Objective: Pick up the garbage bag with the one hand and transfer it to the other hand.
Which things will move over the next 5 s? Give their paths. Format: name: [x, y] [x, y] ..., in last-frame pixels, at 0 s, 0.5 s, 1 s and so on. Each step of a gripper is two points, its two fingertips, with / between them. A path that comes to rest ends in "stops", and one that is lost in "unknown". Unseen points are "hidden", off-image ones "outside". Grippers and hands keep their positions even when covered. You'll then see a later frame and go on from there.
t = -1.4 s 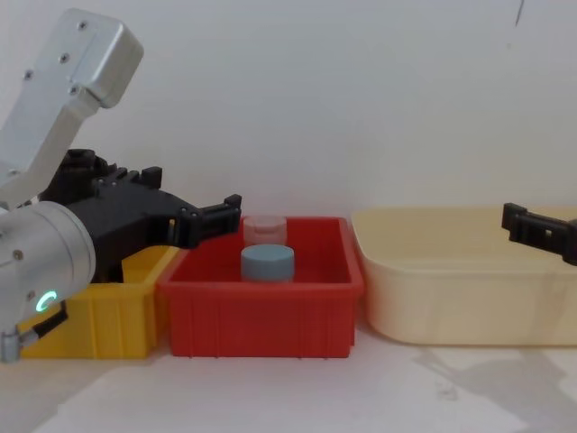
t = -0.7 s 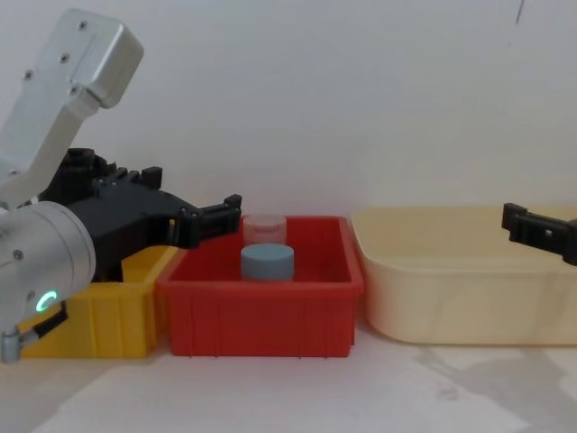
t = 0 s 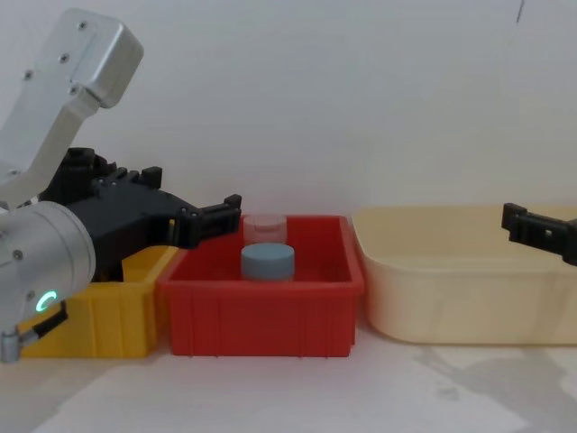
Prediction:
black garbage bag roll: [78, 252] [78, 252] [78, 252] [78, 252] [78, 252] [76, 252] [73, 252] [70, 252] [81, 204] [91, 157] [140, 89]
robot's left gripper: [166, 174]/[240, 204] [154, 185]/[230, 216] [107, 223]/[184, 249] [61, 239]/[137, 261] [25, 218]/[103, 235] [7, 191]/[87, 204] [28, 188]/[103, 199] [48, 191]/[99, 198] [58, 188]/[94, 193] [73, 114]/[108, 116] [119, 24]/[152, 21]
robot's right gripper: [506, 211]/outside [506, 211]/outside [506, 211]/outside [506, 211]/outside [506, 211]/outside [506, 211]/outside [506, 211]/outside [506, 211]/outside [506, 211]/outside [506, 209]/outside [485, 176]/[561, 162]

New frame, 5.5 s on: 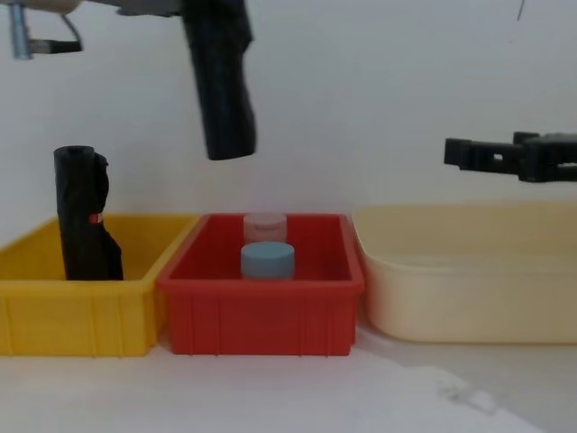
black garbage bag roll: [219, 66] [298, 69] [350, 68] [391, 69] [416, 72] [442, 75] [435, 89] [432, 94] [431, 92] [429, 90] [444, 87]
robot's left gripper: [208, 6]/[239, 2] [294, 5]/[325, 2] outside outside outside outside [433, 14]/[465, 5] [428, 24]/[460, 13] [426, 27]/[458, 17] [414, 33]/[470, 15] [378, 25]/[443, 6]
robot's right gripper: [447, 148]/[513, 138] [420, 127]/[480, 122] [404, 128]/[461, 123] [398, 123]/[453, 119] [400, 120]/[451, 119] [390, 102]/[437, 105] [385, 78]/[430, 81] [393, 73]/[419, 75] [392, 72]/[419, 73] [397, 71]/[425, 72] [413, 70]/[444, 70]

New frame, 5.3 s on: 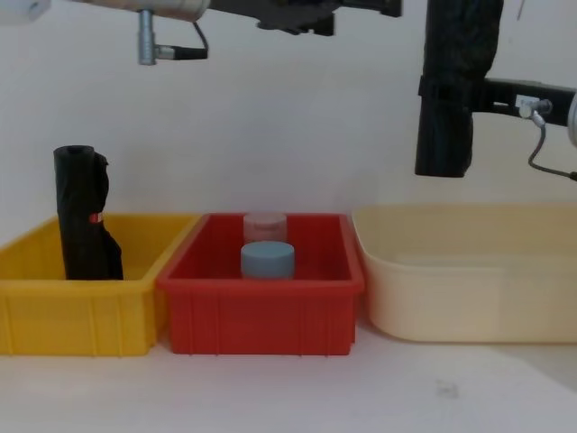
black garbage bag roll: [453, 85] [476, 101] [468, 185] [463, 235] stops
robot's left gripper: [340, 21]/[404, 3] [264, 36]/[329, 23] [215, 61]/[280, 50] [201, 69]/[266, 58] [196, 71]/[262, 61] stops
robot's right gripper: [423, 81]/[454, 80] [445, 99]/[476, 97] [432, 95]/[486, 93] [431, 68]/[490, 66] [402, 60]/[462, 56] [338, 94]/[400, 81] [291, 130]/[354, 111] [255, 179]/[318, 157] [240, 205]/[304, 185] [238, 224]/[302, 207] [228, 242]/[293, 228]

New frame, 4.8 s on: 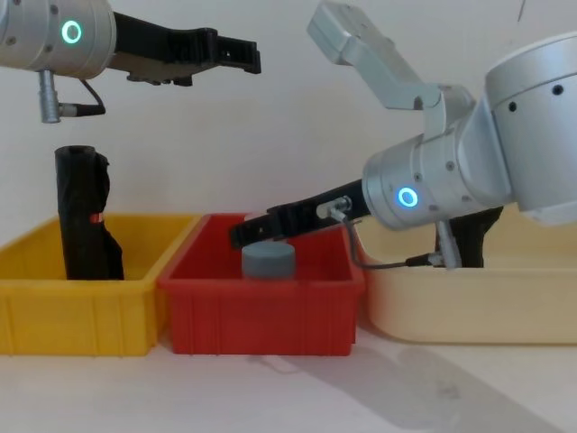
toothpick jar with blue lid: [268, 290] [268, 290] [269, 290] [277, 285] [299, 216] [372, 121] [442, 105] [481, 106] [512, 106] [499, 259] [494, 262]
robot's right gripper: [231, 236]/[296, 221] [225, 252]/[290, 237] [231, 258]/[290, 243] [248, 254]/[289, 245] [266, 189]/[309, 186] [350, 64]/[392, 71] [432, 57]/[471, 67] [476, 56]/[514, 66] [502, 61]/[541, 70] [497, 59]/[557, 70] [466, 14]/[526, 22]

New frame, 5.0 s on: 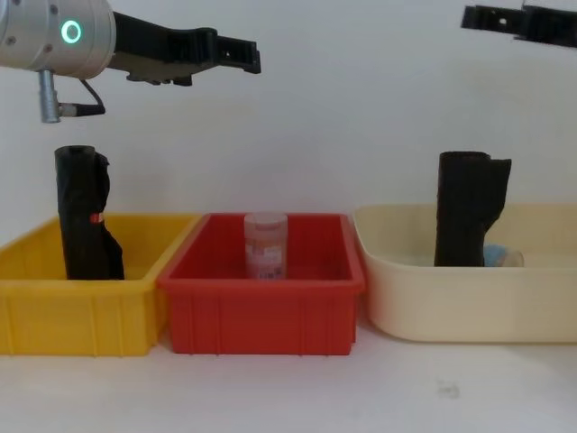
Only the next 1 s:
robot's right gripper: [466, 14]/[526, 22] outside outside

